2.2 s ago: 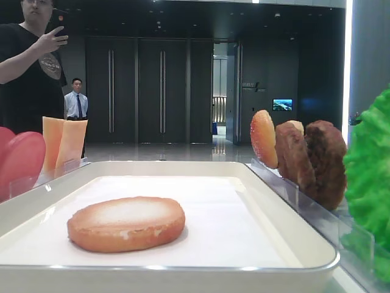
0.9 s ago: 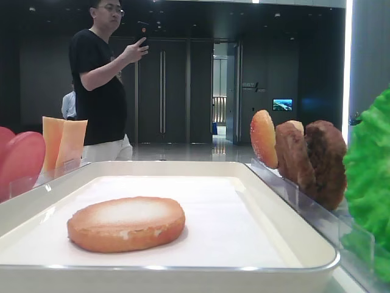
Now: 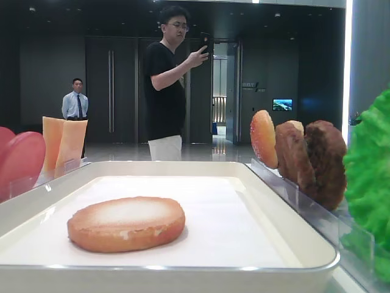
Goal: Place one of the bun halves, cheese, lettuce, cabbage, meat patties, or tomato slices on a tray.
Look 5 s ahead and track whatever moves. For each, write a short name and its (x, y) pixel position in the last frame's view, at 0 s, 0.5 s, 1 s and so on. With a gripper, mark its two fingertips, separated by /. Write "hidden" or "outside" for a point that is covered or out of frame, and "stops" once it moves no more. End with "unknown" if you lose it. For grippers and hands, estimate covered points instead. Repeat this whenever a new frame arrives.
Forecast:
green lettuce leaf: (385, 173) (385, 173) (385, 173) (385, 173) (385, 173) (377, 158) (357, 123) (338, 88) (263, 72) (156, 65) (87, 76)
robot's right gripper: outside outside (383, 45)/outside (375, 70)/outside (372, 98)/outside outside outside (365, 34)/(368, 34) outside outside (93, 27)/(95, 28)

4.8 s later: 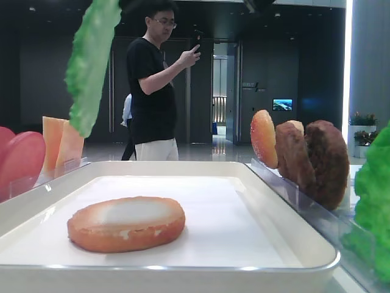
green lettuce leaf: (93, 62) (79, 96) (65, 131) (68, 153) (82, 166) (99, 169) (110, 169) (114, 172) (119, 178) (130, 198) (136, 209)
robot's right gripper: (107, 3)/(108, 5) (83, 57)/(84, 59) (76, 94)/(78, 95) (87, 103)/(88, 104) (102, 119)/(103, 120) (121, 123)/(122, 124) (134, 129)/(135, 130) (137, 131)/(139, 132) (139, 134)/(153, 143) (131, 133)/(179, 160) (174, 107)/(222, 125)

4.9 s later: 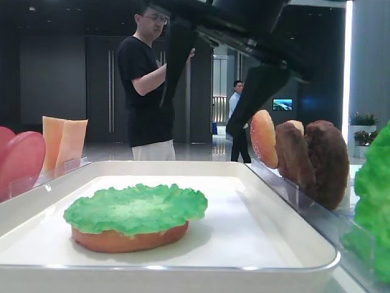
robot's right gripper: (167, 115)/(215, 134) (220, 68)/(269, 77) (248, 41)/(295, 45) (314, 50)/(355, 51) outside outside outside stops

